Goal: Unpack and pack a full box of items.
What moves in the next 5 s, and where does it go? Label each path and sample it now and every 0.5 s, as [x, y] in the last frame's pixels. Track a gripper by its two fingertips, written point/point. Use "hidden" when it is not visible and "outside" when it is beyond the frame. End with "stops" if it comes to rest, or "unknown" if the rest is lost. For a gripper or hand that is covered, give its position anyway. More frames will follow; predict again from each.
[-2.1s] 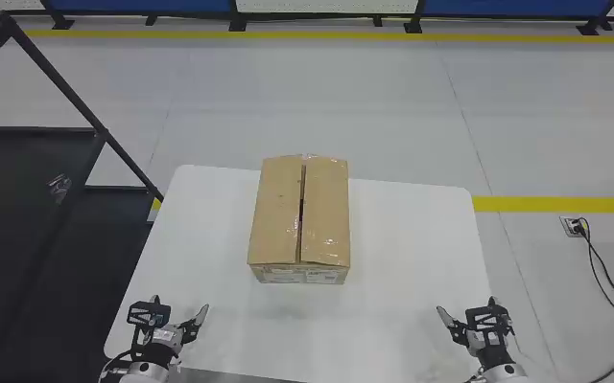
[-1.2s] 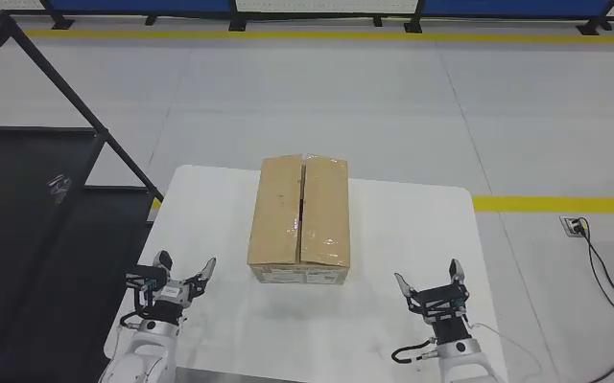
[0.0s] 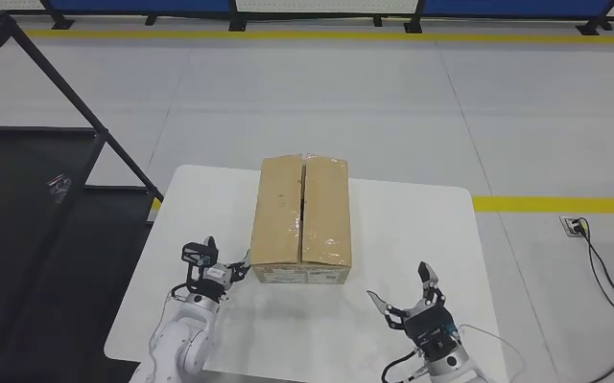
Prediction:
brown cardboard box: [302, 220] [314, 220] [319, 218] [323, 216] [325, 215] [325, 215] [325, 215] [327, 211] [329, 207] stops
robot's left gripper: [206, 238]/[257, 251] [236, 240]/[285, 261] [254, 242]/[302, 267] [279, 245]/[324, 277] [214, 236]/[265, 251] [190, 240]/[242, 249] [188, 239]/[241, 248] [186, 241]/[239, 249] [189, 240]/[242, 248] [187, 239]/[239, 246] [192, 236]/[244, 244]
robot's right gripper: [365, 295]/[426, 262] [365, 301]/[424, 267] [366, 301]/[424, 268] [371, 302]/[430, 271] [326, 300]/[381, 267] [307, 298]/[363, 265] [310, 281]/[366, 264] [318, 271]/[374, 260] [339, 265]/[395, 257] [356, 256]/[411, 255] [359, 241]/[412, 240]

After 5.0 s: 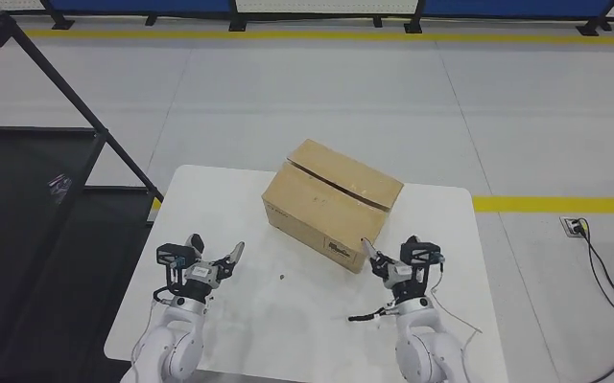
brown cardboard box: [332, 204] [332, 204] [332, 204] [332, 204] [332, 204] [331, 210] [329, 219] [327, 228] stops
robot's left gripper: [192, 236]/[244, 244] [187, 241]/[240, 246] [192, 239]/[244, 245] [185, 242]/[238, 246] [185, 242]/[237, 246] [185, 243]/[238, 247] [184, 243]/[236, 248] [182, 242]/[236, 246] [183, 241]/[236, 245] [186, 239]/[239, 244] [178, 239]/[232, 241]
robot's right gripper: [359, 241]/[412, 240] [372, 207]/[403, 214] [379, 203]/[400, 212] [375, 206]/[381, 216] [364, 219]/[371, 224] [356, 223]/[358, 224] [349, 240]/[349, 240] [349, 256]/[349, 256] [368, 267]/[384, 248] [375, 293]/[394, 262] [339, 321]/[384, 280]

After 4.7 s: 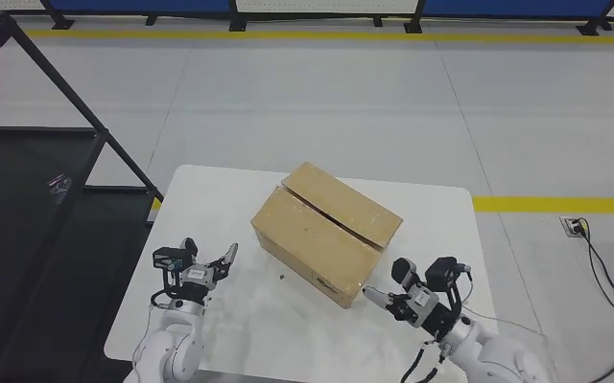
brown cardboard box: [325, 233] [325, 232] [327, 228] [331, 223] [332, 222] [334, 223] stops
robot's left gripper: [185, 240]/[238, 245] [177, 238]/[230, 240] [176, 236]/[229, 237] [180, 232]/[233, 234] [203, 220]/[253, 229] [219, 218]/[268, 232] [229, 222]/[276, 241] [208, 224]/[258, 240] [194, 224]/[245, 234] [218, 188]/[266, 205] [238, 185]/[282, 206]
robot's right gripper: [364, 292]/[397, 262] [335, 312]/[381, 278] [351, 290]/[401, 270] [379, 270]/[426, 266] [387, 295]/[421, 269] [389, 297]/[422, 270] [384, 297]/[416, 268] [384, 297]/[416, 268] [383, 299]/[414, 269] [395, 311]/[427, 281] [406, 319]/[439, 290]

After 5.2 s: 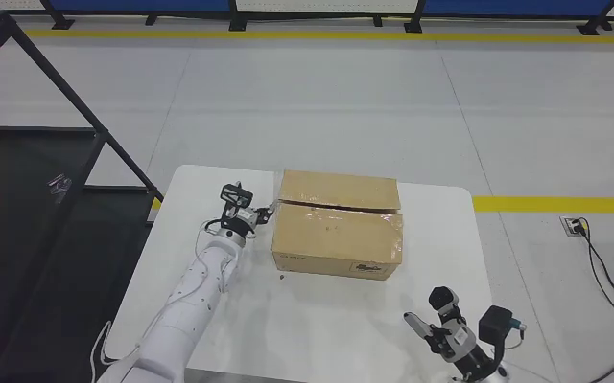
robot's left gripper: [235, 182]/[280, 201] [208, 181]/[258, 193] [191, 197]/[242, 206] [208, 210]/[254, 227] [212, 206]/[257, 227] [190, 207]/[240, 217] [175, 218]/[226, 222] [174, 228]/[225, 232] [175, 233]/[225, 238] [165, 224]/[218, 239] [175, 222]/[225, 241]
robot's right gripper: [405, 317]/[438, 289] [397, 309]/[429, 281] [392, 305]/[424, 276] [387, 302]/[418, 273] [388, 304]/[420, 275] [388, 303]/[419, 274] [383, 300]/[414, 270] [380, 295]/[411, 265] [376, 297]/[408, 265] [392, 275]/[417, 244] [406, 238]/[426, 225]

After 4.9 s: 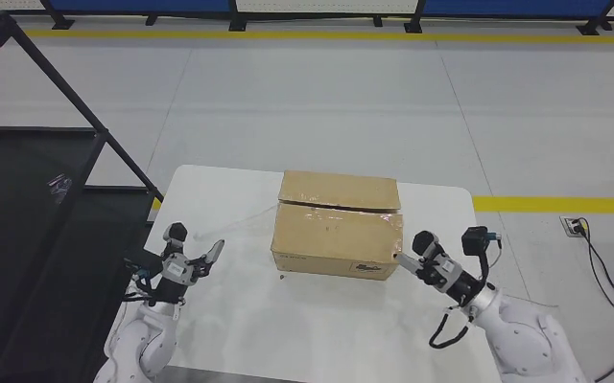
brown cardboard box: [338, 225] [338, 225] [332, 226] [329, 227] [326, 228] [323, 229] [324, 229] [324, 230] [324, 231] stops
robot's left gripper: [173, 223]/[224, 243] [172, 224]/[219, 242] [171, 223]/[220, 241] [173, 222]/[221, 238] [193, 224]/[243, 240] [216, 222]/[263, 243] [214, 224]/[261, 247] [197, 219]/[245, 236] [195, 212]/[244, 235] [216, 233]/[257, 274] [225, 244]/[265, 286]
robot's right gripper: [394, 257]/[418, 236] [405, 195]/[420, 203] [386, 201]/[395, 206] [381, 213]/[387, 212] [420, 215]/[415, 210] [425, 234]/[418, 224] [410, 227]/[403, 220] [398, 227]/[386, 220] [393, 277]/[372, 249] [376, 345]/[368, 300] [390, 246]/[372, 242]

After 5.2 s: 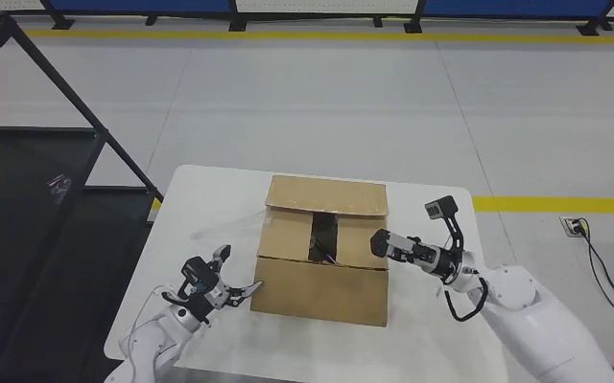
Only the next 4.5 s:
robot's left gripper: [223, 242]/[264, 283] [223, 242]/[264, 283] [223, 242]/[264, 283] [223, 242]/[264, 283] [223, 242]/[264, 283] [223, 242]/[264, 283] [223, 242]/[264, 283] [210, 235]/[255, 274] [185, 228]/[236, 258] [189, 230]/[240, 261]
robot's right gripper: [390, 237]/[372, 239] [370, 211]/[364, 231] [372, 168]/[364, 196] [368, 133]/[363, 162] [365, 134]/[362, 162] [369, 126]/[370, 163] [370, 130]/[371, 168] [329, 146]/[334, 176] [305, 177]/[322, 203] [304, 168]/[313, 201]

